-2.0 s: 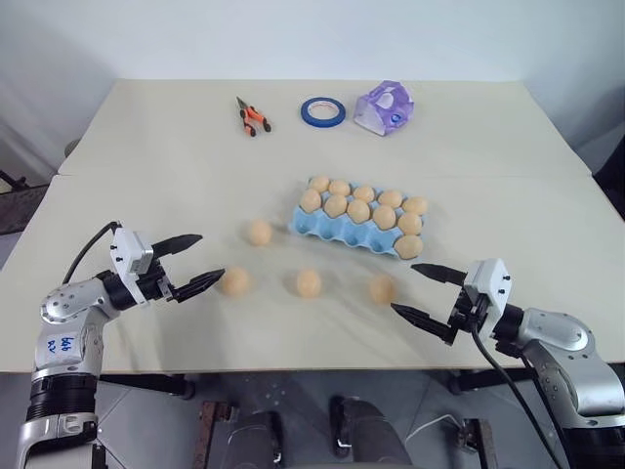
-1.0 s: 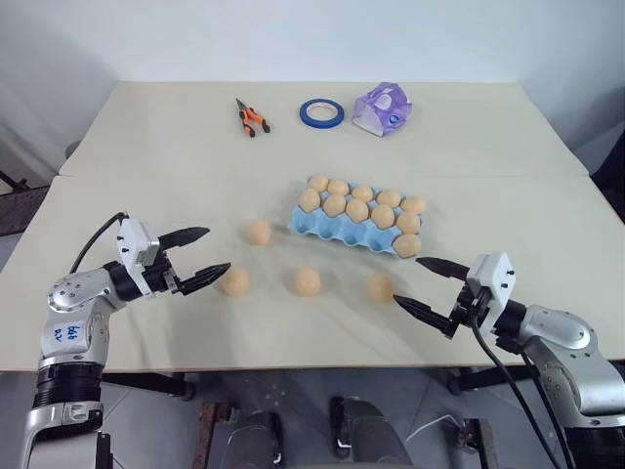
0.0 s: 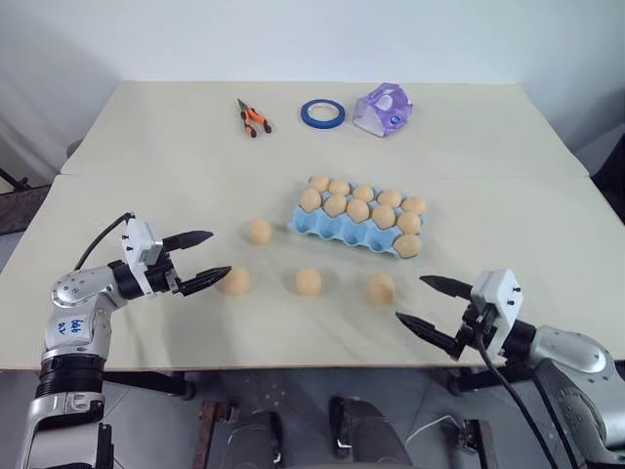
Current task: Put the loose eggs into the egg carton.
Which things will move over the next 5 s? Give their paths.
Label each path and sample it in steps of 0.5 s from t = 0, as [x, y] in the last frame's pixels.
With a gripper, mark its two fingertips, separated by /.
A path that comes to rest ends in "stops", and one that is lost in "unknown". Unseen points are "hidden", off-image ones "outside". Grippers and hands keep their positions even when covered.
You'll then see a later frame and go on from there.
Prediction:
brown egg: [382, 288] [380, 286] [381, 286] [380, 271] [379, 246] [379, 235] [379, 235] [379, 235] [379, 235] [375, 235] [374, 235]
brown egg: [308, 282] [308, 282] [308, 282] [308, 282] [308, 282] [308, 282] [308, 282] [308, 282] [308, 282] [315, 272] [330, 253]
left gripper: [214, 234]/[232, 267] [246, 259]/[253, 303] [248, 260]/[256, 305] [249, 255]/[259, 300] [251, 250]/[263, 294] [243, 246]/[257, 289] [211, 243]/[228, 283] [202, 243]/[218, 284] [202, 243]/[218, 285] [202, 243]/[219, 284] [202, 239]/[221, 279]
right gripper: [419, 278]/[394, 313] [400, 266]/[370, 293] [389, 272]/[364, 291] [386, 257]/[362, 274] [386, 227]/[358, 249] [387, 227]/[362, 256] [401, 278]/[383, 317] [362, 260]/[342, 300] [320, 262]/[300, 299] [322, 254]/[301, 287] [341, 231]/[317, 262]

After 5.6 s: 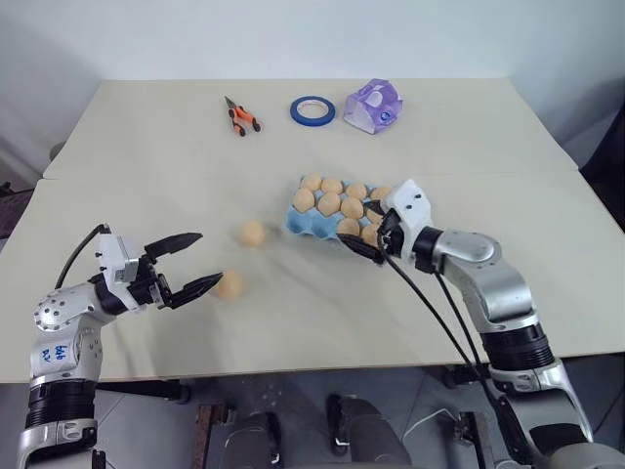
brown egg: [229, 284] [228, 284] [235, 282] [235, 282] [248, 271] [317, 218] [332, 217] [331, 224] stops
left gripper: [203, 234]/[224, 274] [159, 251]/[192, 278] [166, 268]/[202, 296] [220, 254]/[250, 277] [244, 257]/[265, 271] [311, 206]/[333, 222] [331, 186]/[360, 209] [290, 206]/[321, 233] [216, 247]/[245, 274] [162, 232]/[196, 254] [222, 212]/[249, 235]
right gripper: [363, 203]/[336, 234] [401, 226]/[382, 268] [401, 223]/[384, 268] [399, 221]/[380, 265] [402, 225]/[381, 267] [404, 222]/[382, 262] [409, 223]/[384, 261] [409, 224]/[384, 262] [406, 225]/[382, 264] [403, 227]/[381, 267] [413, 274]/[397, 316]

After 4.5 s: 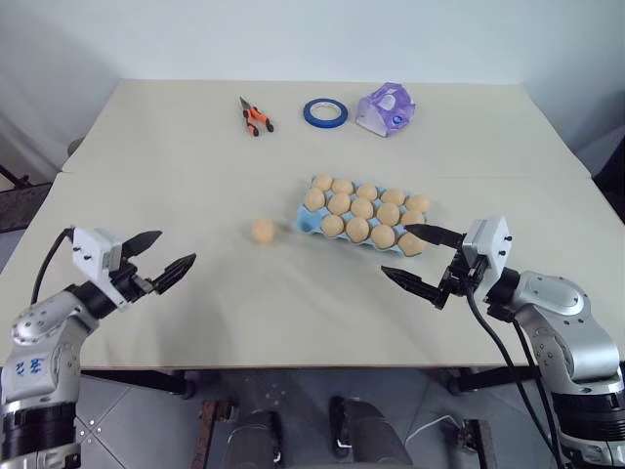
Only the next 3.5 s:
brown egg: [263, 232] [260, 232] [265, 216] [272, 196] [289, 199] [306, 221] stops
left gripper: [162, 232]/[196, 254] [222, 212]/[249, 235] [246, 198]/[271, 219] [264, 183]/[288, 200] [286, 181]/[308, 202] [302, 183]/[322, 211] [271, 187]/[291, 218] [239, 230]/[255, 265]
right gripper: [403, 227]/[381, 267] [413, 274]/[397, 316] [415, 269]/[397, 309] [416, 255]/[394, 294] [413, 250]/[389, 286] [409, 250]/[384, 285] [403, 241]/[381, 279] [397, 239]/[379, 278]

